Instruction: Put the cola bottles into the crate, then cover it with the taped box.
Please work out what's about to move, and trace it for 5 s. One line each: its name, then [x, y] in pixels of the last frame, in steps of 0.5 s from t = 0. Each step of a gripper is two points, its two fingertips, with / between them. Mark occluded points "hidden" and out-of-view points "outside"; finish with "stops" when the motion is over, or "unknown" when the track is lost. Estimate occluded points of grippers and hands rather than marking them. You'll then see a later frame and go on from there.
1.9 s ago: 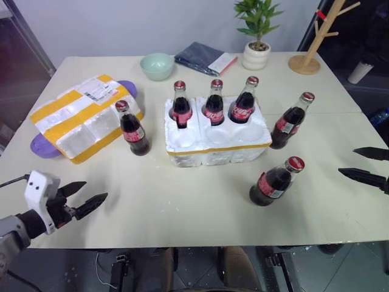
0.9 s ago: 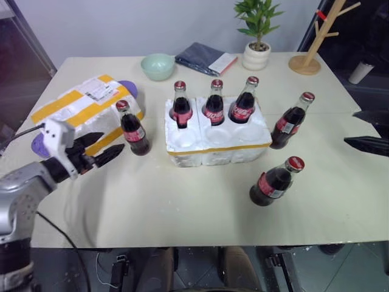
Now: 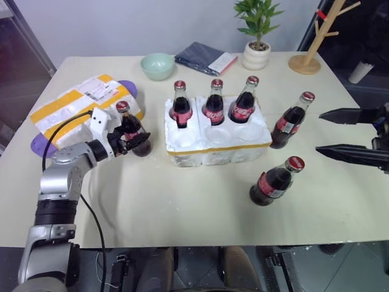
glass cola bottle: [134, 131] [112, 85] [173, 108] [179, 126] [181, 130] stops
glass cola bottle: [274, 183] [274, 183] [274, 183] [274, 183] [274, 183] [274, 183] [276, 175] [288, 135] [236, 105] [217, 126] [217, 126]
left gripper: [134, 123]/[151, 134] [122, 84]/[136, 94] [181, 106]/[190, 120] [186, 117]/[193, 136] [169, 131]/[168, 160] [172, 139]/[169, 170] [178, 140]/[176, 172] [170, 136]/[172, 165] [158, 131]/[165, 159] [159, 130]/[168, 159] [165, 127]/[172, 155]
right gripper: [318, 117]/[315, 148] [314, 115]/[309, 144] [319, 119]/[310, 145] [319, 120]/[307, 144] [345, 155]/[328, 175] [316, 173]/[295, 188] [283, 170]/[260, 183] [277, 133]/[255, 148] [231, 106]/[215, 116] [216, 114]/[201, 134] [263, 118]/[243, 131]

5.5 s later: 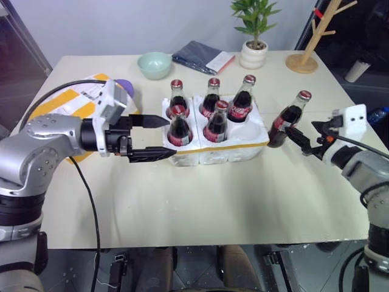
glass cola bottle: [289, 123] [289, 121] [299, 96] [272, 103] [251, 119] [249, 124] stops
white foam box with yellow tape: [86, 118] [86, 118] [86, 118] [86, 118] [86, 118] [86, 118] [86, 118] [86, 112] [86, 105] [121, 91] [201, 75]
left gripper: [170, 123]/[177, 151] [169, 124]/[176, 154] [168, 126]/[175, 155] [168, 125]/[176, 154] [167, 126]/[176, 154] [96, 121]/[118, 145] [46, 139]/[57, 155] [41, 137]/[48, 150] [45, 129]/[51, 140] [74, 109]/[78, 121] [139, 86]/[142, 98]
right gripper: [311, 122]/[286, 128] [292, 114]/[273, 121] [294, 91]/[276, 97] [268, 99]/[250, 106] [250, 112]/[232, 129] [295, 93]/[279, 113] [302, 103]/[292, 127] [304, 106]/[296, 133] [309, 104]/[301, 134] [313, 104]/[304, 133] [315, 104]/[303, 132]

